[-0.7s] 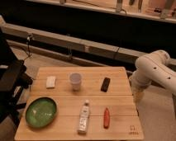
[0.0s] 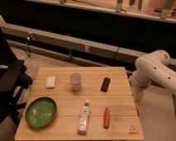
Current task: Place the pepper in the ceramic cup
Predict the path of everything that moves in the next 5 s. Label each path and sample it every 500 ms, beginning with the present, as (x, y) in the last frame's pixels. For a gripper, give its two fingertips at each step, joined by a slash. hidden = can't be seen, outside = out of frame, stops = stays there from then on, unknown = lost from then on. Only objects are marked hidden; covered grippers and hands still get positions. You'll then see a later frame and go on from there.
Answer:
robot's right gripper: (136, 101)/(131, 82) (136, 101)/(131, 82) (136, 101)/(131, 82) (136, 101)/(131, 82) (134, 103)/(130, 83) (133, 104)/(128, 84) (131, 105)/(127, 85) (128, 107)/(123, 87) (125, 109)/(119, 89) (124, 111)/(117, 91) (122, 112)/(114, 93)

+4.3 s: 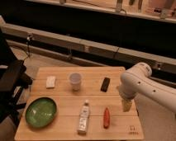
robot's right gripper: (125, 110)/(118, 90) (123, 111)/(115, 92) (120, 113)/(112, 94) (119, 114)/(109, 95) (117, 115)/(107, 96) (117, 116)/(106, 98) (116, 117)/(105, 99) (116, 118)/(105, 100) (116, 119)/(105, 101) (115, 120)/(105, 102) (115, 121)/(105, 103)

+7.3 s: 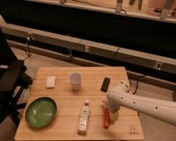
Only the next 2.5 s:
robot's right gripper: (114, 119)/(104, 103) (114, 119)/(104, 102) (114, 119)/(104, 102) (112, 122)/(102, 105) (109, 123)/(101, 113) (106, 119)/(104, 117)

